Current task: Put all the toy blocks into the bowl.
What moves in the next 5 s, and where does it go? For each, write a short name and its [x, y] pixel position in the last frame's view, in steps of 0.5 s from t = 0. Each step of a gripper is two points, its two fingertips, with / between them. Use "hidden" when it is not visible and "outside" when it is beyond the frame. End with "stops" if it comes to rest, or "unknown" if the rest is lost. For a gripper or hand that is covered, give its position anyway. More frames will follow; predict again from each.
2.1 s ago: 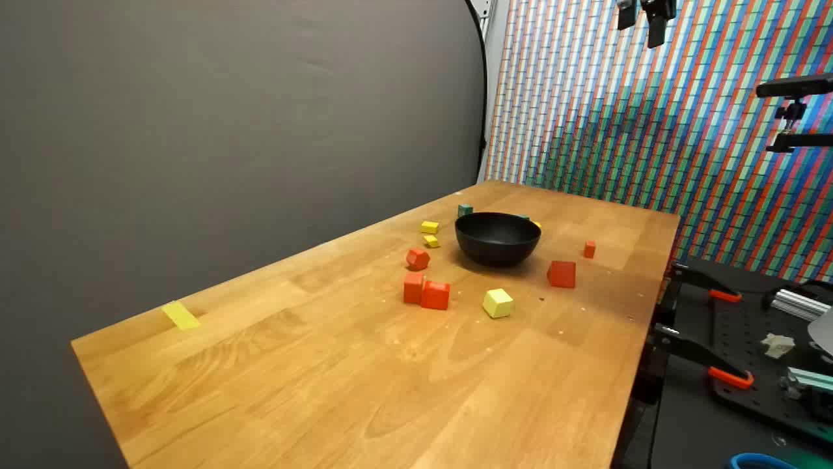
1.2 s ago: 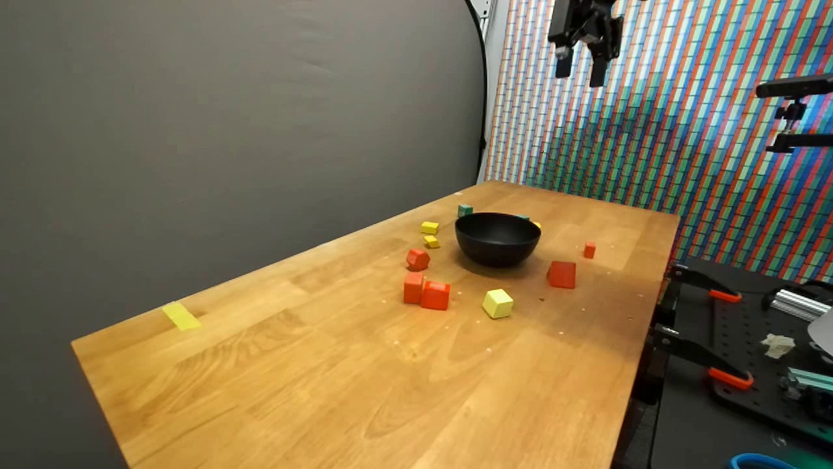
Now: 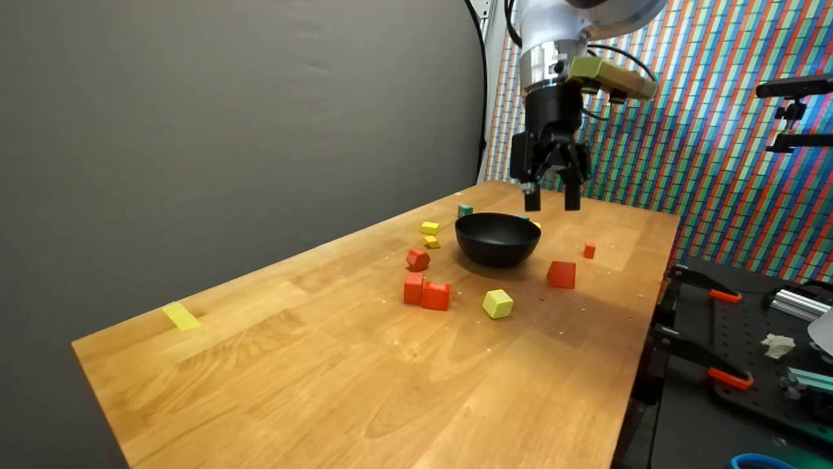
pale yellow cube: [497, 304] [497, 304] [497, 304] [498, 302] [503, 281] [503, 236] [500, 191] [494, 205] [488, 227] [487, 246] [491, 254]
gripper: [571, 210]/[536, 211] [531, 276]/[494, 290] [522, 278]/[484, 290] [515, 306]/[487, 315] [511, 298]/[496, 302] [522, 226]/[508, 226] [504, 199]/[490, 197] [503, 212]/[489, 212] [493, 235]/[480, 236] [491, 266]/[478, 267] [497, 268]/[484, 267]

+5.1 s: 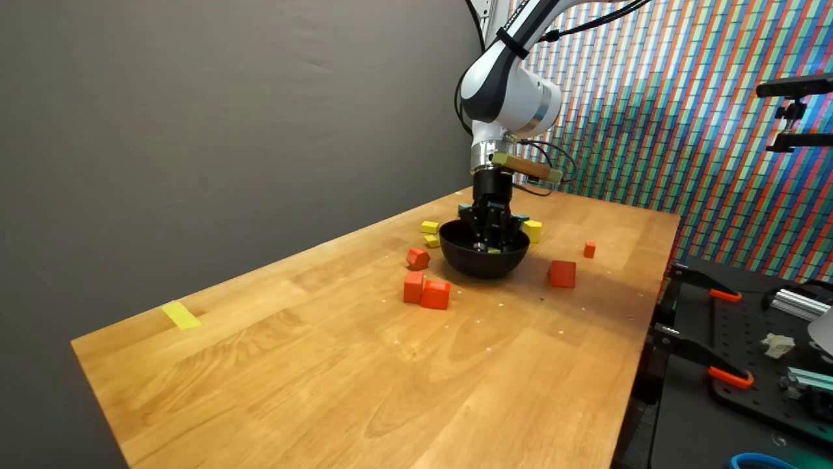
wide red block: [436, 296] [436, 296] [436, 296] [436, 296] [436, 296] [436, 296] [436, 296] [434, 298] [440, 286] [470, 247] [497, 217]
gripper: [498, 267]/[485, 265] [503, 256]/[480, 259] [513, 205]/[481, 207] [506, 191]/[483, 202] [459, 209]/[439, 231] [461, 238]/[443, 264] [451, 280]/[435, 311] [444, 295]/[430, 324] [441, 295]/[433, 310] [480, 247]/[469, 257] [513, 211]/[499, 216]

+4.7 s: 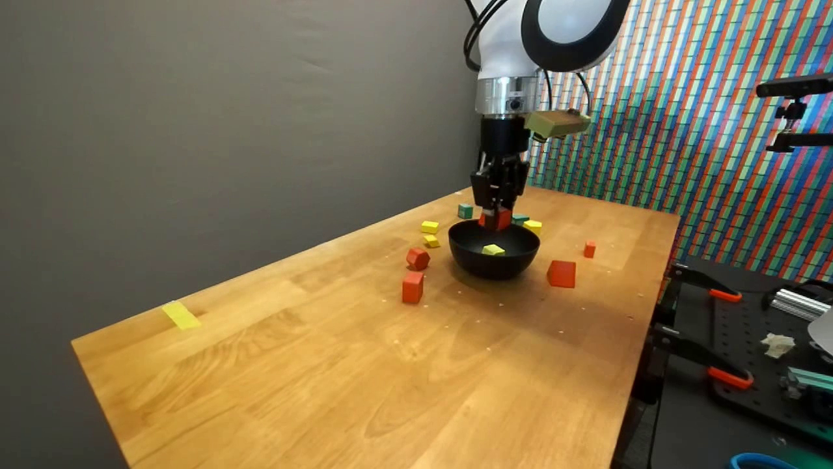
wide red block: [495, 219] [498, 215] [494, 228] [488, 242] [483, 257] stops
red wedge block: [561, 274] [561, 274] [561, 274] [561, 274] [561, 274] [561, 274] [561, 274] [561, 274] [563, 274] [566, 266] [555, 228]
gripper: [504, 222]/[492, 228] [509, 217]/[495, 221] [504, 242]/[486, 245] [533, 221]/[504, 225] [585, 230]/[554, 234] [592, 240]/[555, 242] [599, 260]/[554, 253] [594, 266]/[550, 259] [583, 276]/[553, 273] [575, 275]/[553, 273] [573, 230]/[553, 233]

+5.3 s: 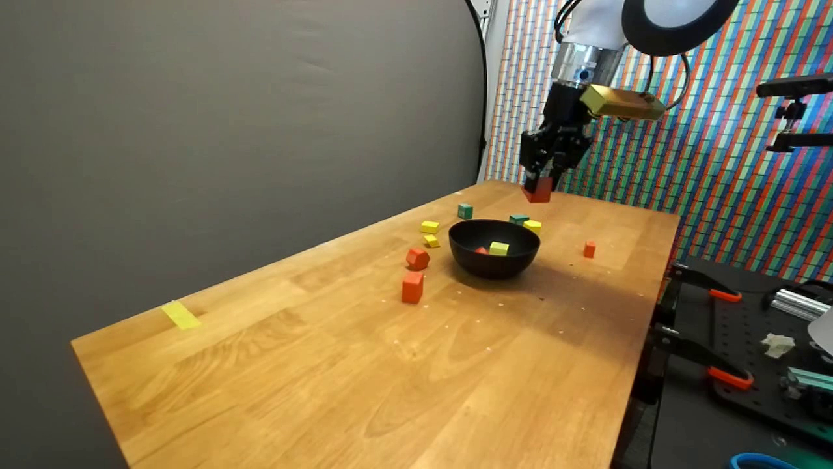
red wedge block: [538, 190] [490, 204] [471, 236] [471, 246] stops
gripper: [548, 190]/[530, 192] [499, 201]/[482, 201] [481, 233]/[462, 236] [484, 208]/[456, 213] [472, 183]/[452, 189] [473, 216]/[460, 234] [436, 239]/[425, 264] [412, 261]/[395, 285] [410, 277]/[403, 289] [414, 262]/[404, 277] [430, 266]/[414, 287]

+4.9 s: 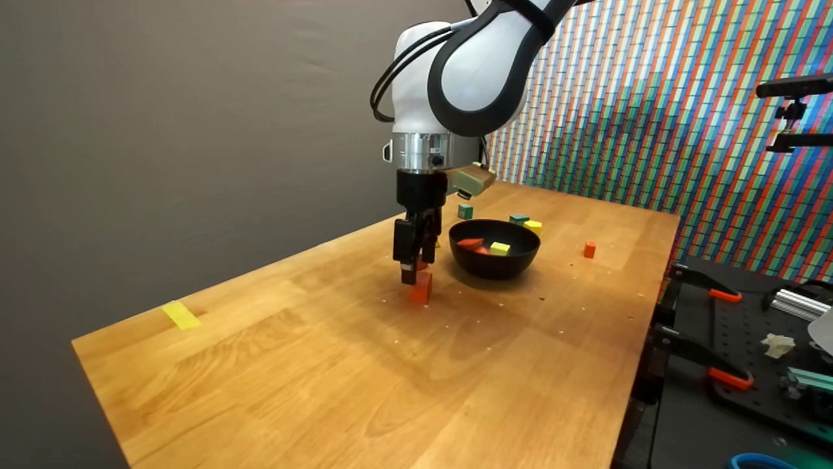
red cube: [420, 288] [419, 275] [418, 262] [468, 225] [509, 233] [514, 251] stops
gripper: [427, 263]/[410, 283] [435, 288]/[425, 303] [429, 273]/[422, 282] [482, 216]/[473, 222] [530, 230]/[518, 237] [523, 203]/[501, 214] [467, 163]/[447, 178] [432, 219]/[407, 234] [420, 248]/[391, 262] [423, 248]/[395, 263] [432, 262]/[407, 276]

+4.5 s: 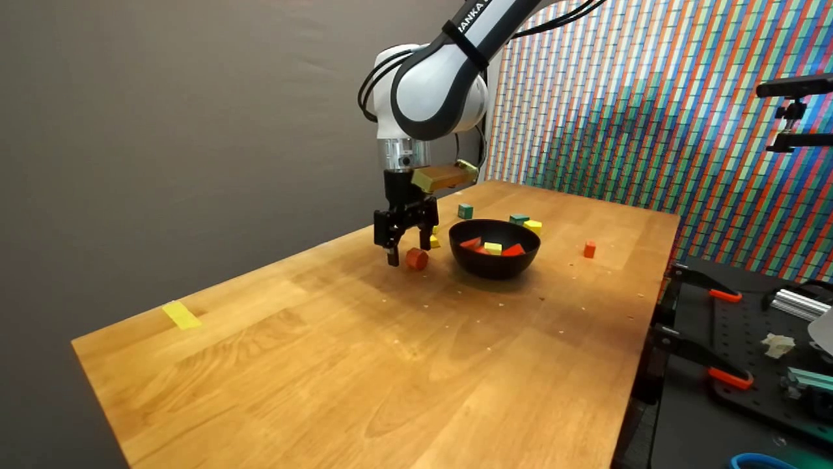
red hexagonal block: [416, 259] [417, 255] [418, 251] [457, 253] [496, 255] [508, 258] stops
gripper: [424, 249]/[395, 264] [431, 263]/[407, 276] [427, 257]/[413, 263] [472, 222]/[456, 225] [519, 234]/[501, 236] [533, 214]/[498, 214] [516, 205]/[483, 204] [493, 176]/[465, 180] [489, 179]/[464, 190] [485, 200]/[459, 207] [473, 214]/[454, 218]

